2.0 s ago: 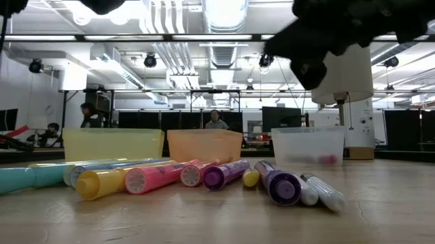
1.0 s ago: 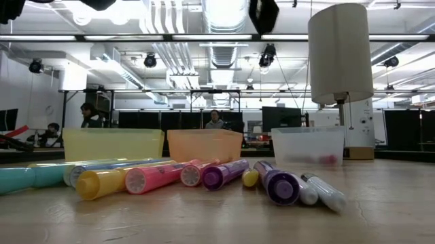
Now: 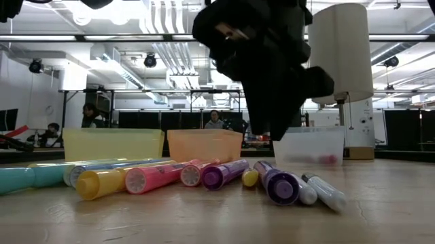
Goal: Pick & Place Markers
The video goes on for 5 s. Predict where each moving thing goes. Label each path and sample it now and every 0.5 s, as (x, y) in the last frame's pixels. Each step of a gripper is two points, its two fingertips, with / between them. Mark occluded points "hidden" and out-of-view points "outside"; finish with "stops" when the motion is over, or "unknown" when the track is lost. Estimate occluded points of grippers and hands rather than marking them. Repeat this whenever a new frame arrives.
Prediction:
dark violet highlighter: (275, 181) (275, 181) (274, 181) (270, 182) (270, 182) (270, 182) (270, 182) (264, 179) (234, 162) (205, 144) (180, 107)
bright purple highlighter: (226, 174) (226, 174) (226, 174) (226, 174) (226, 174) (226, 174) (226, 174) (224, 173) (218, 172) stops
reddish pink highlighter: (203, 172) (203, 172) (203, 172) (203, 172) (203, 172) (203, 172) (203, 172) (201, 172) (195, 171) stops
neon pink highlighter: (162, 176) (162, 176) (162, 176) (162, 176) (162, 176) (162, 176) (162, 176) (160, 176) (154, 176) (147, 175) (151, 175)
orange highlighter: (123, 179) (123, 179) (123, 179) (123, 179) (123, 179) (123, 179) (123, 179) (122, 179) (114, 179) (107, 178) (111, 179)
small marker with yellow cap: (251, 176) (251, 176) (252, 176) (255, 176) (258, 176) (259, 176) (259, 176) (257, 176) (248, 176) (239, 175) (237, 175)
small white marker: (302, 189) (302, 189) (300, 189) (293, 187) stops
robot's right gripper: (260, 132)/(275, 138) (257, 148)/(278, 153) (254, 153)/(277, 157) (265, 170)/(287, 172) (263, 158)/(279, 162) (286, 134)/(273, 140) (281, 147)/(260, 146) (295, 166)/(275, 163) (291, 184)/(275, 181) (273, 169)/(264, 168) (209, 113)/(207, 113)

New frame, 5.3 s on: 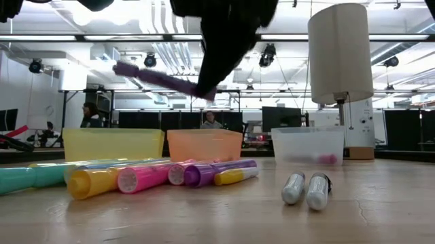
dark violet highlighter: (165, 81) (157, 23) (158, 1) hidden hidden (173, 1) (158, 42) (139, 87) (123, 109) (116, 127) hidden
robot's left gripper: outside outside outside outside outside outside (136, 13)/(136, 10) (128, 55)/(130, 55) (122, 86)/(123, 85) (117, 107)/(118, 108) (120, 116)/(119, 118)
robot's right gripper: (199, 97)/(200, 98) (183, 34)/(185, 39) (173, 5)/(176, 11) outside outside outside/(176, 6) (201, 22)/(210, 38) (208, 57)/(217, 67) (203, 54)/(212, 65) (196, 50)/(207, 62) (197, 53)/(208, 64)

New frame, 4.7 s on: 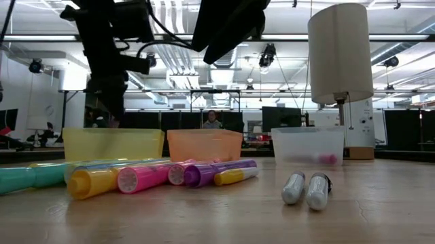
bright purple highlighter: (218, 172) (218, 172) (218, 172) (218, 172) (218, 172) (218, 172) (218, 172) (215, 173) (206, 173) (192, 168) (173, 141)
neon pink highlighter: (154, 176) (154, 176) (154, 176) (154, 176) (154, 176) (154, 176) (154, 176) (154, 176) (148, 175) (136, 175) (137, 174)
orange highlighter: (116, 179) (116, 179) (116, 179) (116, 179) (116, 179) (116, 179) (116, 179) (116, 179) (108, 178) (95, 177) (95, 177)
blue highlighter: (109, 172) (109, 172) (109, 172) (109, 172) (109, 172) (109, 172) (109, 172) (109, 172) (106, 172) (98, 172) (96, 172)
pale yellow highlighter: (101, 171) (101, 171) (101, 171) (101, 171) (101, 171) (101, 171) (101, 171) (101, 171) (98, 171) (91, 171) (87, 170)
teal highlighter: (46, 176) (46, 176) (46, 176) (46, 176) (46, 176) (46, 176) (46, 176) (46, 176) (44, 175) (38, 174) (32, 173)
small marker with yellow cap: (237, 176) (237, 176) (237, 176) (237, 176) (237, 176) (239, 176) (245, 177) (262, 179) (277, 181) stops
robot's left gripper: (120, 114)/(119, 115) (121, 114)/(121, 116) (135, 96)/(137, 97) (151, 34)/(148, 23) outside outside outside outside outside stops
robot's right gripper: (196, 50)/(207, 63) (198, 57)/(208, 68) (200, 57)/(210, 69) (229, 89)/(222, 91) (239, 107)/(225, 104) (237, 139)/(223, 131) (251, 169)/(236, 157) (255, 173)/(241, 164) (255, 176)/(246, 172) (259, 177)/(254, 175) (253, 159)/(247, 159)

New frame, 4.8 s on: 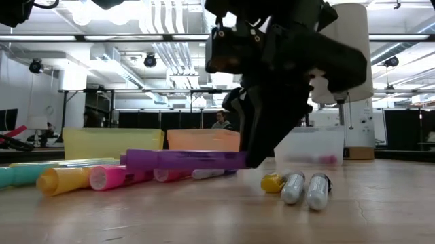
bright purple highlighter: (185, 160) (156, 113) (154, 54) (162, 25) (161, 4) (159, 2) (158, 1) (163, 56) (145, 102) (139, 120) (134, 134)
neon pink highlighter: (133, 174) (143, 175) stops
orange highlighter: (91, 177) (102, 177) stops
robot's left gripper: outside outside outside outside outside outside outside (144, 36)/(145, 34) (134, 81)/(136, 81) (125, 108)/(127, 107) (125, 110)/(127, 109)
robot's right gripper: (252, 166)/(246, 166) (227, 132)/(224, 134) (202, 68)/(203, 72) (203, 42)/(204, 45) (193, 18)/(195, 23) (193, 19)/(195, 23) (183, 8)/(188, 17) (207, 33)/(215, 45) (210, 33)/(217, 45) (208, 41)/(215, 53) (208, 40)/(215, 53)

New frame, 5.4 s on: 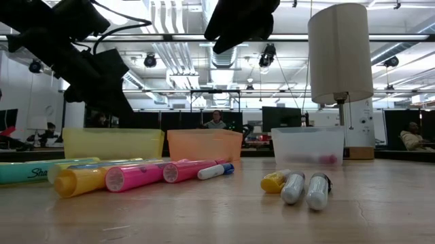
reddish pink highlighter: (194, 170) (194, 170) (194, 170) (194, 170) (194, 170) (193, 170) (197, 169) (200, 156) (203, 128) (210, 81) (217, 34)
neon pink highlighter: (145, 175) (145, 175) (145, 175) (145, 175) (145, 175) (144, 175) (140, 174) (133, 173) (130, 173) (133, 173) (135, 174)
orange highlighter: (104, 178) (104, 178) (104, 178) (104, 178) (104, 178) (103, 178) (99, 177) (94, 177) (93, 176) (96, 177) (99, 177)
blue highlighter: (102, 172) (102, 172) (102, 172) (102, 172) (102, 172) (102, 172) (99, 172) (84, 172) (73, 171) stops
pale yellow highlighter: (90, 171) (90, 171) (90, 171) (90, 171) (90, 171) (90, 171) (90, 171) (78, 170) (69, 169) stops
small marker with blue cap: (216, 171) (216, 171) (216, 171) (216, 171) (216, 171) (223, 172) (255, 172) (269, 173) stops
robot's left gripper: (123, 111)/(129, 108) (128, 106)/(134, 103) (154, 24)/(151, 9) outside outside outside outside outside outside outside outside
robot's right gripper: (208, 40)/(215, 53) (209, 45)/(215, 55) (203, 51)/(200, 54) (199, 77)/(195, 79) (200, 114)/(193, 112) (201, 158)/(192, 151) (205, 173)/(196, 168) (200, 169)/(198, 168) (176, 114)/(176, 115) (195, 59)/(195, 62) (205, 32)/(205, 36)

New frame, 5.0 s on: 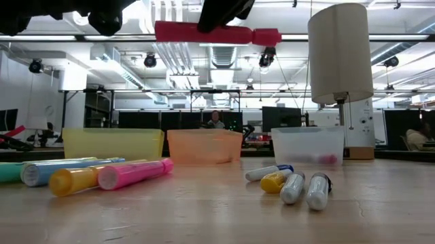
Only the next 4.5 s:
reddish pink highlighter: (217, 34) (205, 82) (192, 130) (184, 159) (184, 159) (184, 159) (184, 159) (183, 160) (183, 160) (174, 160)
neon pink highlighter: (135, 174) (139, 174) (143, 174) stops
orange highlighter: (99, 177) (102, 177) (106, 177) stops
robot's left gripper: outside outside (141, 4)/outside (141, 0)/outside outside stops
robot's right gripper: (205, 32)/(205, 36) (185, 8)/(186, 11) outside outside (185, 71)/(190, 73) (195, 136)/(200, 134) (190, 150)/(196, 147) (197, 156)/(203, 152) (202, 165)/(206, 163) (199, 165)/(201, 165)

